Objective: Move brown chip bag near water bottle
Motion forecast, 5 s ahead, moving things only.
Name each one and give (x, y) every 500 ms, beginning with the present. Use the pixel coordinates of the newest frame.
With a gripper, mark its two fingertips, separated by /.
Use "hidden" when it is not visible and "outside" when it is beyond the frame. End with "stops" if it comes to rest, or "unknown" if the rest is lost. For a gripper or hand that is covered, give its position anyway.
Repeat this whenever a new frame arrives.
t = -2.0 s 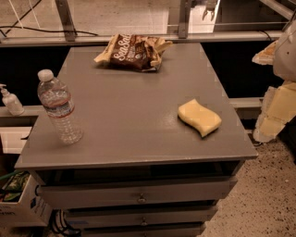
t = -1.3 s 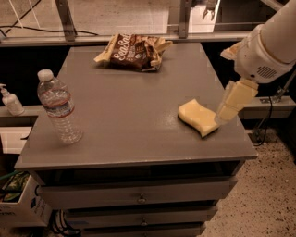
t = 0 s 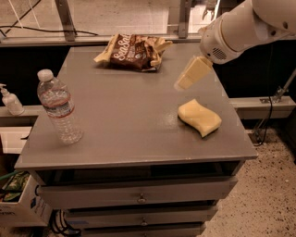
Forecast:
brown chip bag: (133, 53) (133, 53) (133, 53) (133, 53) (133, 53) (130, 52) (128, 54) (128, 54) (132, 55) (133, 56) (129, 66)
robot gripper: (178, 87)/(199, 31) (159, 78)/(184, 31) (143, 68)/(167, 36) (137, 69)/(159, 37) (131, 69)/(151, 39) (133, 67)/(148, 44) (135, 63)/(145, 50) (137, 56)/(145, 47) (140, 46)/(145, 39) (141, 44)/(146, 38) (138, 52)/(142, 45)

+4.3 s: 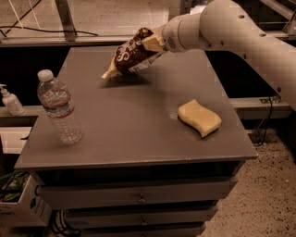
brown chip bag: (134, 53) (131, 63) (125, 74) (114, 82) (103, 90) (98, 95) (94, 98) (93, 98) (92, 96) stops
clear plastic water bottle: (60, 108) (60, 108) (60, 108) (55, 115) (49, 121) (46, 125) (42, 127) stops
robot gripper: (142, 43)/(147, 37) (139, 49)/(143, 42) (136, 57)/(139, 51) (125, 65)/(128, 59) (114, 74)/(117, 66) (109, 79)/(113, 72) (106, 83)/(110, 75) (105, 82)/(109, 75) (104, 81)/(108, 74) (102, 81)/(108, 72) (98, 83)/(107, 71)

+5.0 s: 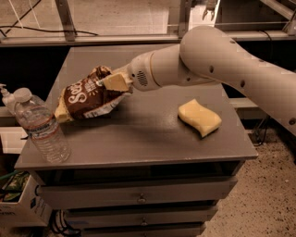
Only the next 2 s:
robot gripper: (98, 83)/(107, 71) (93, 95)/(118, 73) (103, 95)/(134, 65) (106, 93)/(138, 62) (117, 86)/(148, 54)

